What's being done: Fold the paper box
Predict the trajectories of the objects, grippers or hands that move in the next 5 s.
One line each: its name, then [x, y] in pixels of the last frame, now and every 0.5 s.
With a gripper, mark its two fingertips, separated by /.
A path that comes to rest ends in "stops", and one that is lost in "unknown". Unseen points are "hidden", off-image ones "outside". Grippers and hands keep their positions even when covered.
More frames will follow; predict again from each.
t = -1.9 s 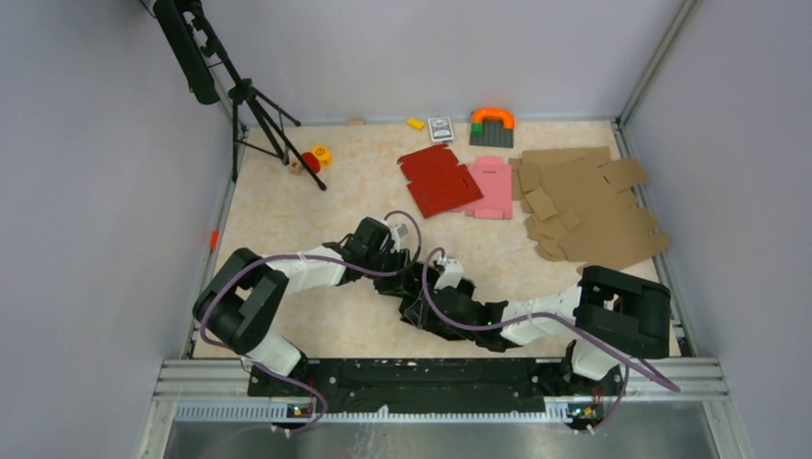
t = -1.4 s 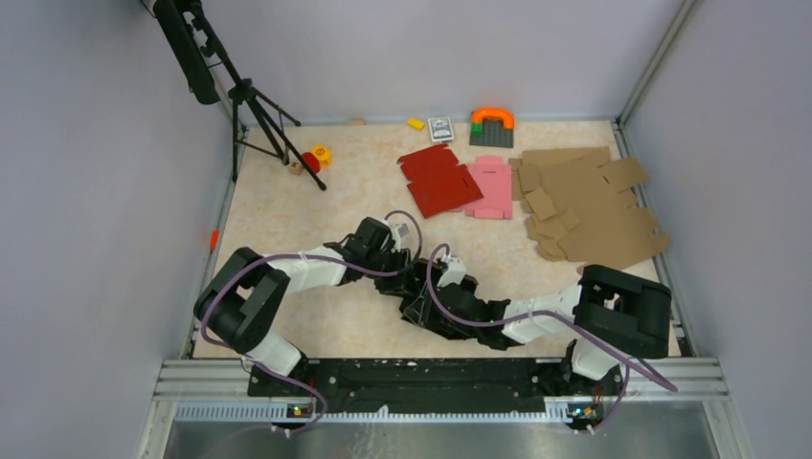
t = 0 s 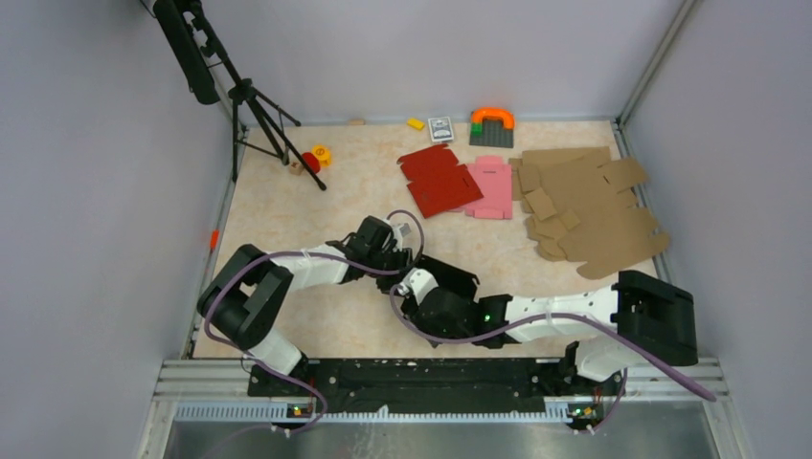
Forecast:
black paper box: [439, 297] [439, 297] [440, 298] [445, 299] [448, 298] [448, 298] [449, 297] [449, 291] [454, 288] stops
robot's right gripper: [421, 328]/[432, 314] [426, 329]/[433, 319] [426, 325]/[429, 321] [426, 322]/[428, 320] [428, 321]/[430, 319] [428, 320]/[429, 319] [428, 320]/[430, 318] [431, 320]/[439, 313] [444, 308]/[454, 301] [480, 275]/[498, 270] [469, 270]/[491, 266]

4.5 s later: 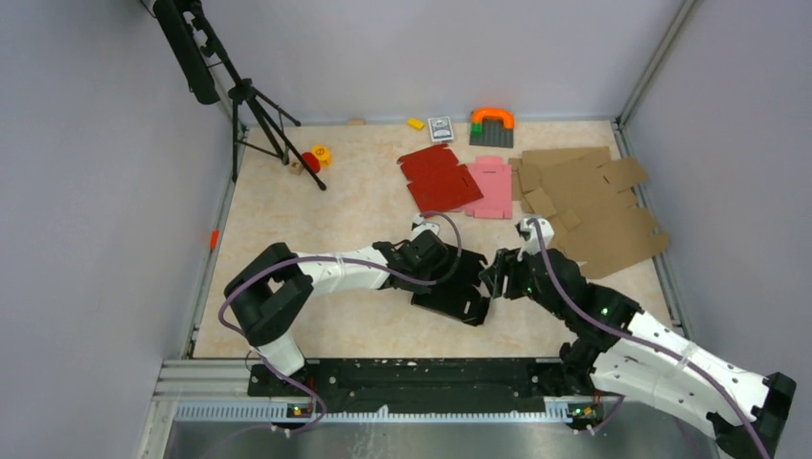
black paper box: [454, 284] [453, 286] [453, 288] [451, 290] [447, 292] [439, 292] [438, 290] [440, 289] [441, 289] [438, 290] [432, 282]
robot's left gripper: [419, 285]/[420, 285] [418, 285]/[421, 286] [417, 285]/[423, 287] [417, 291]/[425, 293] [417, 294]/[419, 295] [412, 291]/[413, 292] [407, 289]/[409, 290] [406, 285]/[409, 287] [405, 287]/[413, 290] [407, 290]/[412, 292] [401, 292]/[403, 292]
robot's right gripper: [482, 272]/[501, 267] [467, 272]/[489, 267] [463, 272]/[471, 269] [464, 272]/[471, 269] [461, 273]/[478, 267] [454, 284]/[465, 281] [452, 283]/[468, 282] [469, 278]/[493, 274] [456, 284]/[473, 279] [468, 280]/[483, 277] [422, 309]/[427, 307]

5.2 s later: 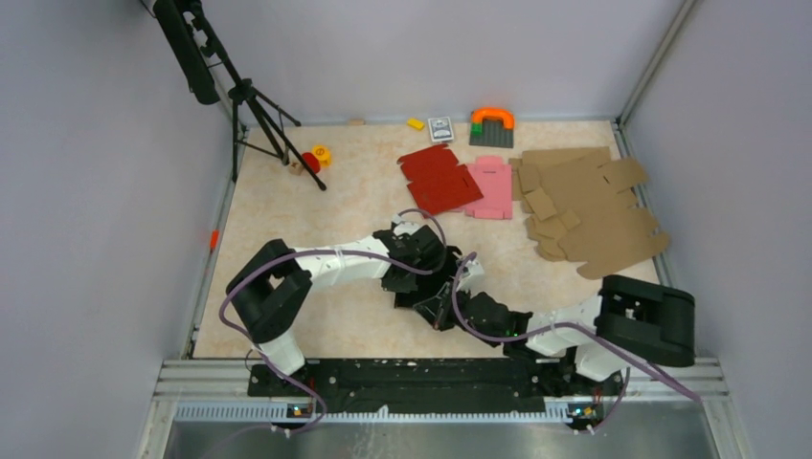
robot's right gripper: [414, 304]/[414, 304] [401, 300]/[401, 300] [402, 297]/[403, 297] [402, 299]/[402, 299] [406, 300]/[406, 300] [400, 294]/[401, 294] stops

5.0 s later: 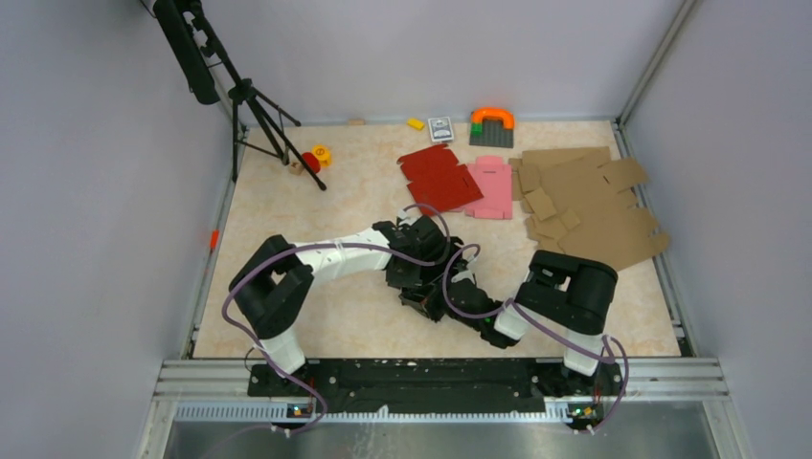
robot's left gripper: [402, 287]/[408, 287] [402, 283]/[408, 283] [404, 284]/[408, 284] [406, 283]/[406, 283] [403, 280]/[403, 280] [399, 277]/[399, 277] [396, 276]/[396, 276] [397, 276]/[397, 276] [398, 277]/[398, 277] [393, 284]/[396, 284] [393, 283]/[393, 283]
robot's right gripper: [402, 293]/[402, 293] [403, 291]/[404, 291] [404, 291]/[404, 291] [409, 291]/[409, 291] [424, 277]/[427, 278] [485, 282]/[494, 284] [465, 296]/[485, 300] [465, 278]/[486, 284] [462, 292]/[469, 294] stops

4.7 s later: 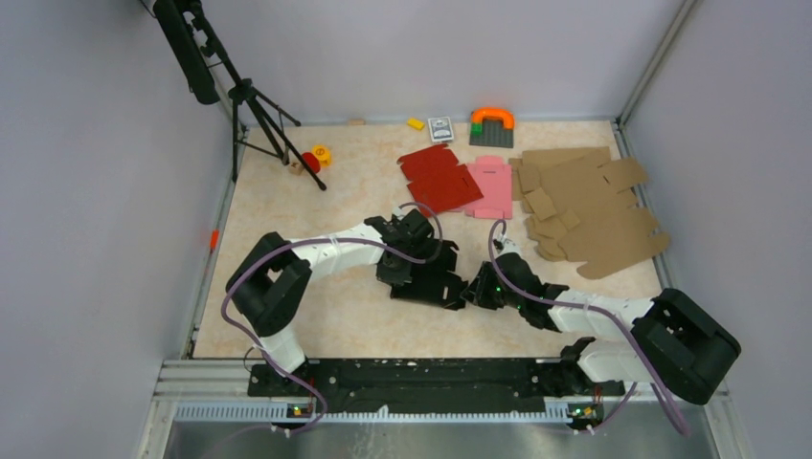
robot's left gripper: [395, 284]/[395, 284] [392, 283]/[392, 283] [392, 281]/[392, 281] [393, 280]/[393, 280] [389, 280]/[394, 282] [389, 280]/[396, 282] [387, 283]/[395, 285] [382, 296]/[382, 296] [385, 294]/[385, 294] [383, 290]/[389, 289] [389, 288]/[394, 287]
robot's right gripper: [463, 293]/[464, 294] [461, 294]/[462, 294] [461, 294]/[462, 294] [461, 294]/[462, 294] [462, 291]/[462, 291] [464, 293]/[464, 293] [462, 293]/[468, 294] [463, 284]/[475, 285] [470, 268]/[471, 269] [468, 274]/[469, 274] [470, 284]/[471, 284]

